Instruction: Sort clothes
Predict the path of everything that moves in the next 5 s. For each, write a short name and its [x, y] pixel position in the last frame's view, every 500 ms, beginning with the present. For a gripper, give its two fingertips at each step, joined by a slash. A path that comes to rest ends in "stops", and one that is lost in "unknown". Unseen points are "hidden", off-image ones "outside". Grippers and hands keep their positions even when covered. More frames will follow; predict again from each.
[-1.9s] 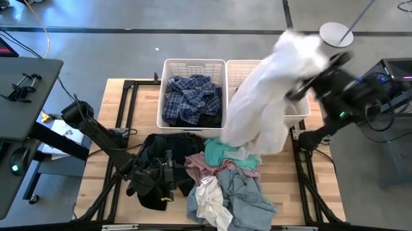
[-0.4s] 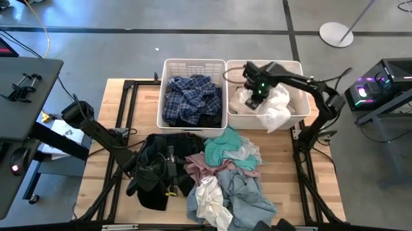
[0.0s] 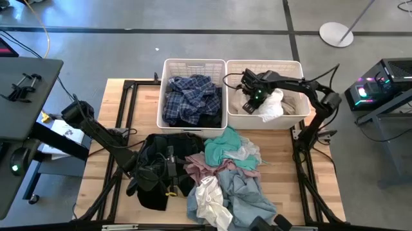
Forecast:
large white garment: [268, 103] [269, 100] [269, 101] [268, 98] [268, 96] stops
small white garment: [212, 203] [212, 203] [212, 203] [212, 203] [212, 203] [212, 203] [217, 201] [224, 198] [231, 195] [235, 194] [240, 192]
teal shirt: [229, 150] [229, 150] [229, 150] [229, 150] [229, 150] [229, 150] [231, 147] [235, 145] [238, 142] [241, 141] [244, 139]
light grey cloth: [245, 151] [245, 151] [245, 151] [245, 151] [245, 151] [245, 151] [248, 147] [252, 143] [256, 139] [258, 137] [259, 134]
pink garment: [216, 168] [216, 168] [216, 168] [216, 168] [216, 168] [216, 168] [218, 166] [221, 163] [224, 160] [229, 159] [234, 158]
light blue shirt: [237, 200] [237, 200] [237, 200] [237, 200] [237, 200] [237, 200] [239, 199] [243, 196] [246, 194] [248, 192] [251, 189]
robot's right gripper: [253, 106]/[255, 104] [252, 86]/[257, 80] [261, 110]/[265, 106] [263, 107]/[266, 105] [266, 84]/[270, 81] [259, 101]/[260, 96] [246, 185]/[242, 178] [217, 205]/[216, 199] [237, 180]/[237, 177] [243, 173]/[243, 170] [238, 187]/[236, 177]

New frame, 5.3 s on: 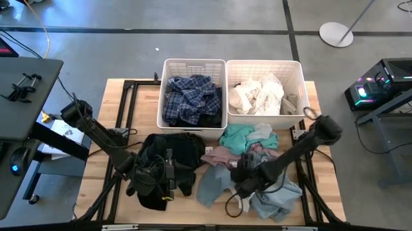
small white garment: [242, 191] [252, 194] [236, 125] [270, 90] [272, 110] [270, 107] [268, 106] [264, 104] stops
robot's left gripper: [191, 169]/[192, 178] [191, 168]/[191, 178] [190, 168]/[191, 177] [190, 168]/[191, 177] [190, 167]/[191, 176] [187, 165]/[188, 174] [188, 168]/[190, 176] [188, 167]/[189, 176] [188, 165]/[190, 174] [177, 153]/[179, 161] [177, 154]/[177, 162]
robot's right gripper: [236, 179]/[237, 167] [243, 177]/[243, 175] [250, 117]/[250, 116] [278, 82]/[279, 82] [265, 85]/[268, 82] [254, 92]/[259, 86] [261, 108]/[265, 105] [256, 99]/[258, 97] [260, 89]/[264, 86] [243, 86]/[248, 79] [226, 111]/[229, 103]

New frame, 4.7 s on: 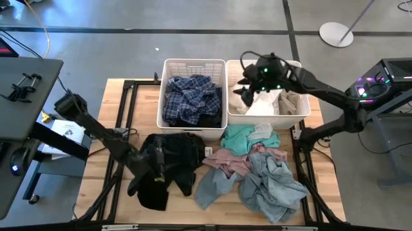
small black garment: [151, 189] [151, 189] [151, 189] [151, 189] [151, 189] [151, 189] [151, 191] [150, 192] [156, 189] [167, 183] [174, 173]
robot's left gripper: [178, 155]/[179, 163] [176, 148]/[177, 155] [177, 135]/[178, 143] [175, 130]/[176, 137] [174, 136]/[176, 143] [173, 149]/[173, 157] [168, 156]/[168, 164] [155, 186]/[151, 194] [153, 187]/[151, 192] [164, 180]/[163, 180] [168, 164]/[168, 164]
robot's right gripper: [233, 92]/[237, 85] [224, 125]/[227, 116] [217, 150]/[219, 141] [209, 146]/[213, 137] [209, 146]/[210, 137] [208, 150]/[209, 140] [209, 171]/[210, 160] [212, 175]/[213, 163] [212, 174]/[213, 163] [210, 177]/[211, 166] [185, 183]/[185, 171]

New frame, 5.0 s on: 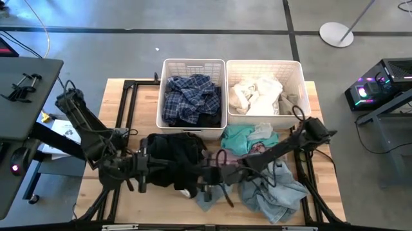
small black garment: [174, 173] [178, 171] [187, 139] [196, 115] [200, 106] stops
robot's left gripper: [168, 164]/[168, 164] [178, 159]/[178, 162] [161, 149]/[164, 158] [159, 152]/[162, 161] [159, 152]/[162, 161] [159, 152]/[162, 161] [160, 153]/[162, 161] [159, 157]/[161, 164] [166, 150]/[168, 162] [154, 137]/[160, 150] [160, 152]/[164, 160]
robot's right gripper: [185, 183]/[185, 171] [177, 166]/[178, 162] [188, 122]/[189, 122] [199, 94]/[199, 94] [203, 109]/[206, 104] [193, 103]/[197, 98] [193, 111]/[196, 107] [194, 106]/[197, 100] [217, 140]/[220, 129] [232, 198]/[236, 184] [224, 201]/[228, 187]

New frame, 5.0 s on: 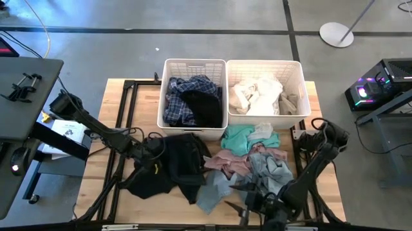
dark denim garment: [170, 166] [176, 176] [190, 164] [195, 105] [189, 105] [188, 110] [189, 108] [188, 107] [190, 103] [192, 99] [194, 96]
robot's left gripper: [160, 152]/[164, 160] [173, 166]/[173, 168] [175, 134]/[176, 137] [172, 57]/[174, 60] [180, 67]/[181, 70] [183, 85]/[183, 89] [175, 61]/[180, 73] [166, 139]/[165, 144] [175, 119]/[175, 119] [184, 91]/[184, 91] [189, 97]/[189, 97]
robot's right gripper: [224, 201]/[228, 187] [221, 200]/[225, 186] [221, 199]/[225, 185] [218, 193]/[222, 180] stops

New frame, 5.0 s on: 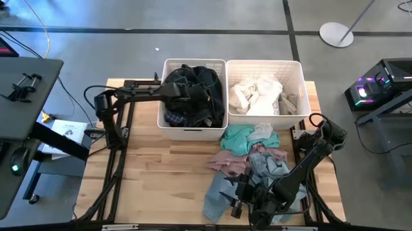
teal shirt: [247, 139] [247, 139] [247, 139] [247, 139] [247, 139] [247, 139] [247, 140] [245, 131] [263, 99] [261, 60] [250, 74]
light grey cloth: [261, 132] [261, 132] [261, 132] [261, 132] [261, 132] [261, 132] [260, 133] hidden hidden [288, 69] [277, 89]
robot's left gripper: [189, 97]/[189, 97] [188, 71]/[191, 75] [200, 89]/[201, 91] [203, 100]/[203, 100] [186, 88]/[188, 92] [176, 124]/[178, 130] [179, 143]/[179, 150] stops
robot's right gripper: [219, 191]/[224, 179] [219, 191]/[224, 179] [220, 191]/[224, 179] [221, 188]/[226, 176] [226, 196]/[229, 183] [238, 149]/[246, 141] [238, 150]/[240, 146] [244, 119]/[245, 119] [294, 38]/[294, 38] outside [264, 66]/[264, 66]

